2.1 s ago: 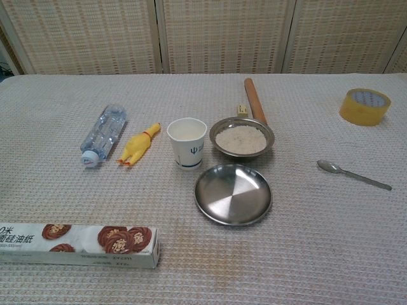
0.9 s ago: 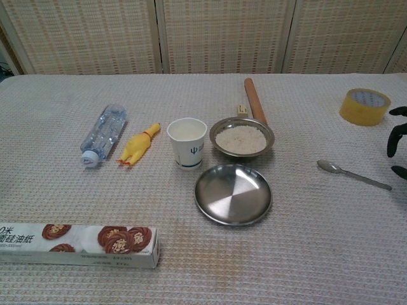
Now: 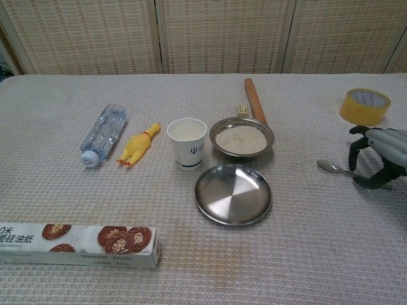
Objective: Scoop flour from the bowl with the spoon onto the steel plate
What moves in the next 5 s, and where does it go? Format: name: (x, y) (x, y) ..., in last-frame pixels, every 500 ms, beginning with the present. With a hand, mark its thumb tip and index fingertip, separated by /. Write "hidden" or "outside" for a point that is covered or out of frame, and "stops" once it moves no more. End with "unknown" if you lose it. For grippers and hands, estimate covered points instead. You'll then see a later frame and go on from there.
metal spoon: (352, 175) (352, 175) (350, 177) (351, 173) (350, 170) (348, 171) (348, 171) (351, 161) (334, 127) (293, 103) (276, 116)
right robot hand: (354, 179)/(352, 170) (354, 180)/(352, 173) (350, 181)/(349, 174) (349, 177)/(349, 170) (346, 174)/(346, 167) (345, 175)/(345, 168) (346, 175)/(346, 169) (348, 166)/(349, 158) (333, 131)/(333, 123) (296, 106)/(295, 99) (280, 118)/(277, 112)

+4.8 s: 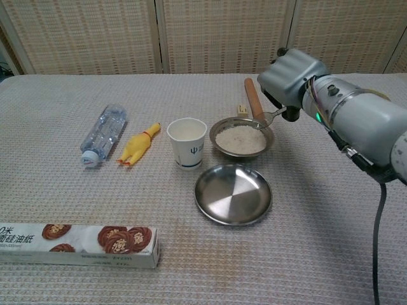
metal spoon: (279, 112) (270, 121) (260, 132) (260, 134) (263, 136) (261, 128) (239, 110) (215, 112) (211, 115) (205, 105) (202, 91)
right robot hand: (283, 114)/(280, 108) (275, 123)/(272, 117) (263, 133)/(259, 128) (262, 136)/(261, 130) (264, 139)/(263, 133) (261, 131)/(261, 126) (239, 114)/(239, 108) (218, 116)/(217, 110) (215, 118)/(211, 111) (208, 109)/(202, 105) (205, 96)/(199, 91)

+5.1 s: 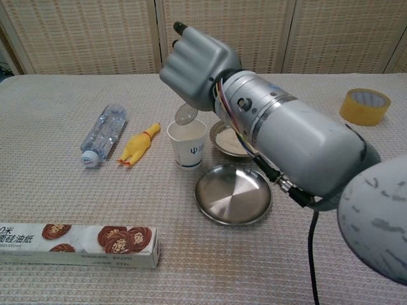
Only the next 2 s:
metal spoon: (202, 88) (272, 126) (253, 178) (241, 187) (238, 193)
right robot hand: (205, 93)/(198, 88) (273, 131)/(272, 124) (257, 182)/(254, 175) (249, 187)/(243, 171) (256, 185)/(245, 159)

